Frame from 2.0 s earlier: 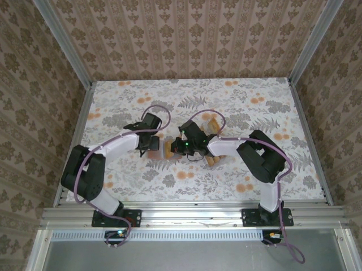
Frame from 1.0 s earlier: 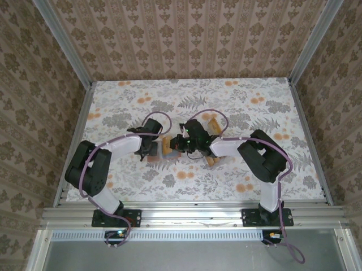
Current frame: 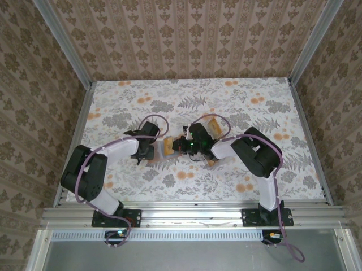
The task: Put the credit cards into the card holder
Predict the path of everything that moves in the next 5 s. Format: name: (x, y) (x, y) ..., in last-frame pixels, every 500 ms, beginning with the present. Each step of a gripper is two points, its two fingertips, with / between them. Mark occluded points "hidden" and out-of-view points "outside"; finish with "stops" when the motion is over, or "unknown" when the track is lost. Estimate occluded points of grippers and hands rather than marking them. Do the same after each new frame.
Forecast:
robot's left gripper: (138, 154)/(147, 155) (137, 155)/(146, 156) (137, 154)/(146, 154) (139, 147)/(149, 148) (139, 148)/(149, 148) (141, 148)/(151, 148) (142, 152)/(152, 153) (142, 152)/(151, 153) (142, 147)/(152, 147) (141, 151)/(151, 152) (140, 152)/(150, 152)

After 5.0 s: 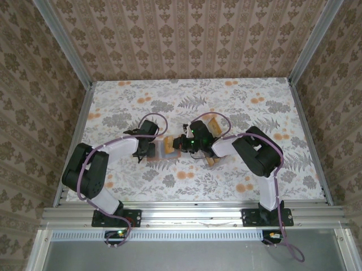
gold credit card: (169, 145) (167, 145) (165, 147) (164, 147) stops
robot's right gripper: (172, 145)/(172, 145) (169, 146)/(169, 146) (168, 148)/(168, 148) (167, 148)/(167, 148) (166, 148)/(166, 148) (166, 148)/(166, 148) (166, 149)/(166, 149) (165, 149)/(165, 149) (164, 149)/(164, 149) (163, 149)/(164, 150) (161, 147)/(166, 149)

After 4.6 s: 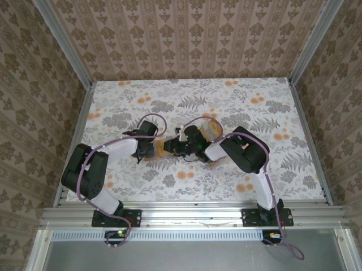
robot's right gripper: (162, 148)/(164, 150) (162, 147)/(167, 149) (164, 148)/(168, 149) (168, 149)/(169, 150) (169, 150)/(169, 150) (168, 150)/(168, 150) (166, 150)/(166, 150) (163, 149)/(168, 150) (164, 148)/(175, 149) (172, 147)/(176, 146) (171, 144)/(173, 144)

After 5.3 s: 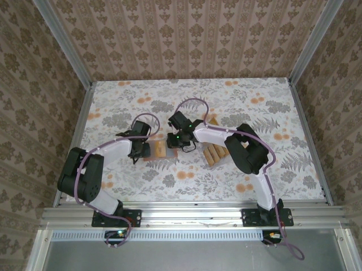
robot's left gripper: (138, 153)/(145, 152) (138, 153)/(146, 152) (138, 153)/(146, 153) (138, 153)/(146, 153) (138, 153)/(146, 153) (138, 153)/(146, 153) (138, 153)/(146, 153) (134, 149)/(145, 148) (127, 154)/(137, 151) (129, 156)/(138, 154) (131, 156)/(139, 154)
robot's right gripper: (170, 145)/(171, 145) (166, 146)/(168, 146) (171, 144)/(172, 144) (167, 145)/(168, 145) (168, 146)/(168, 146) (167, 148)/(167, 148) (163, 148)/(164, 148) (163, 149)/(164, 149) (166, 149)/(166, 148) stops

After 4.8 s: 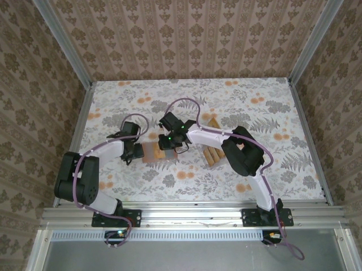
gold credit card: (159, 150) (159, 150) (159, 150) (161, 150) (160, 151) (161, 154) (166, 153) (167, 152) stops
robot's left gripper: (130, 156)/(139, 153) (131, 156)/(139, 154) (131, 156)/(139, 154) (131, 156)/(139, 154) (131, 156)/(140, 154) (131, 156)/(140, 154) (135, 153)/(144, 151) (142, 147)/(152, 146) (145, 150)/(155, 149) (146, 150)/(156, 149) (148, 148)/(158, 148)
robot's right gripper: (162, 146)/(163, 146) (168, 147)/(169, 147) (163, 148)/(163, 148) (166, 148)/(166, 148) (166, 149)/(166, 149) (163, 150)/(165, 150) (167, 149)/(172, 149) (171, 148)/(175, 148) stops

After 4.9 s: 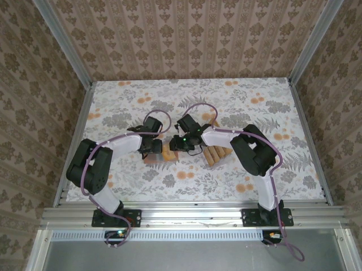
gold credit card: (169, 151) (169, 151) (169, 151) (169, 152) (169, 151) (169, 151) (169, 150) (169, 151) (171, 149) (173, 147) (174, 145)
pink card holder with clear sleeves: (161, 152) (161, 152) (161, 152) (161, 152) (161, 153) (161, 153) (161, 153) (161, 152) (163, 151) (166, 149) (167, 148)
robot's left gripper: (148, 149)/(158, 148) (148, 149)/(157, 148) (148, 149)/(157, 149) (148, 148)/(158, 148) (149, 147)/(160, 147) (149, 147)/(160, 149) (150, 147)/(160, 149) (149, 147)/(161, 148) (142, 151)/(155, 150) (138, 153)/(150, 152) (140, 145)/(153, 144)
robot's right gripper: (171, 148)/(175, 149) (172, 148)/(175, 148) (171, 149)/(174, 149) (172, 150)/(175, 150) (172, 150)/(175, 150) (173, 151)/(176, 151) (171, 150)/(173, 150) (172, 149)/(172, 149) (175, 148)/(175, 148) (177, 146)/(177, 146) (178, 144)/(178, 144)

